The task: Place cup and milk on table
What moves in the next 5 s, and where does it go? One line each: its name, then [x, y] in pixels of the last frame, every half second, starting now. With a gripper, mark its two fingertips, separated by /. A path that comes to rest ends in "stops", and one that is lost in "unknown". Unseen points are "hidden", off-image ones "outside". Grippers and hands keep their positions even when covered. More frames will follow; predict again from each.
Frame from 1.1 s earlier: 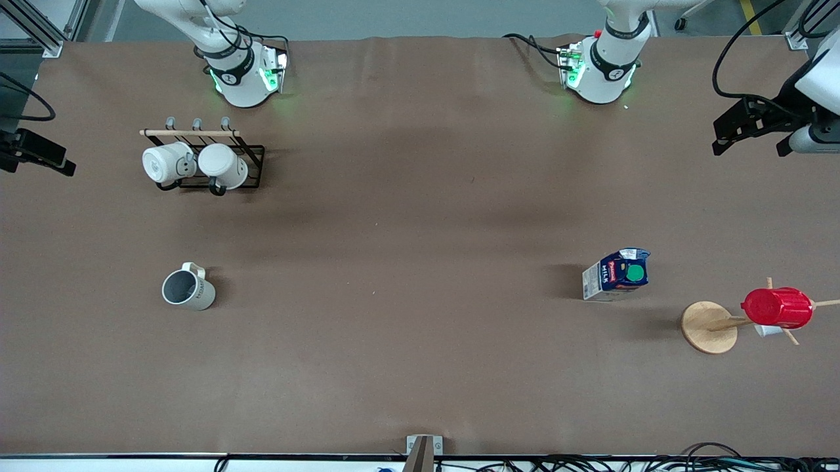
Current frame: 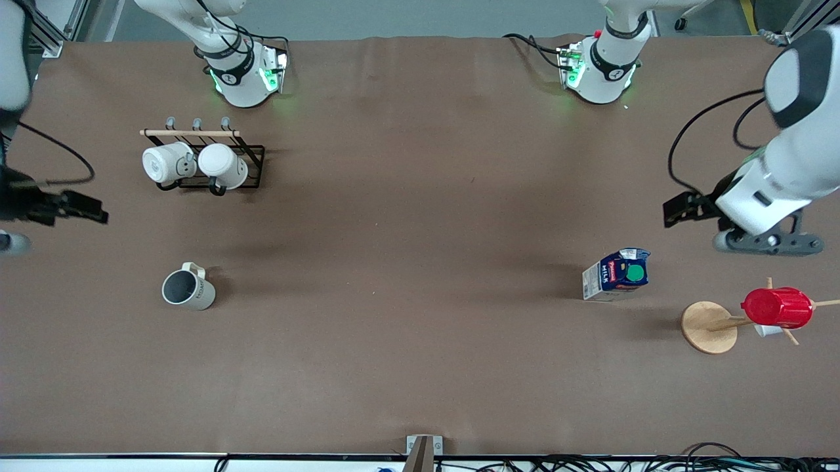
grey mug: [188, 287] [188, 287] [188, 287] [188, 287] [192, 284] [195, 282] [276, 269] [343, 263] [375, 260] [388, 260] [391, 260]
blue milk carton: [614, 275] [614, 275] [614, 275] [613, 275] [604, 276] [596, 277] [555, 271] [521, 265] [487, 263] [462, 260] [444, 256]
robot's left gripper: [667, 225]/[717, 228] [634, 259]/[676, 262] [622, 265]/[660, 267] [620, 266]/[647, 268] [623, 270]/[642, 272] [603, 271]/[622, 272] [557, 264]/[576, 262] [524, 257]/[543, 254] [485, 257]/[503, 253] [458, 255]/[476, 251] [441, 252]/[459, 247]
robot's right gripper: [58, 223]/[106, 220] [119, 280]/[160, 275] [144, 300]/[182, 293] [152, 300]/[187, 294] [172, 294]/[181, 293] [179, 288]/[180, 287] [259, 273]/[261, 273] [328, 264]/[330, 264] [361, 262]/[363, 262] [373, 260]/[377, 261] [364, 260]/[387, 262]

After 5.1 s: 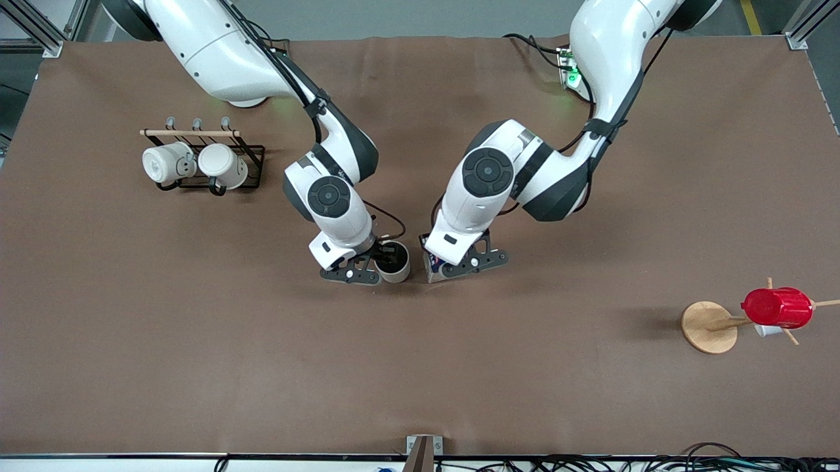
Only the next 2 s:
robot's left gripper: [438, 251]/[456, 247] [420, 247]/[439, 242] [421, 256]/[459, 246] [542, 270]/[584, 247] [667, 244]/[718, 227]
robot's right gripper: [360, 260]/[387, 262] [265, 251]/[307, 259] [115, 231]/[163, 244] [18, 179]/[72, 187] [25, 177]/[78, 184]

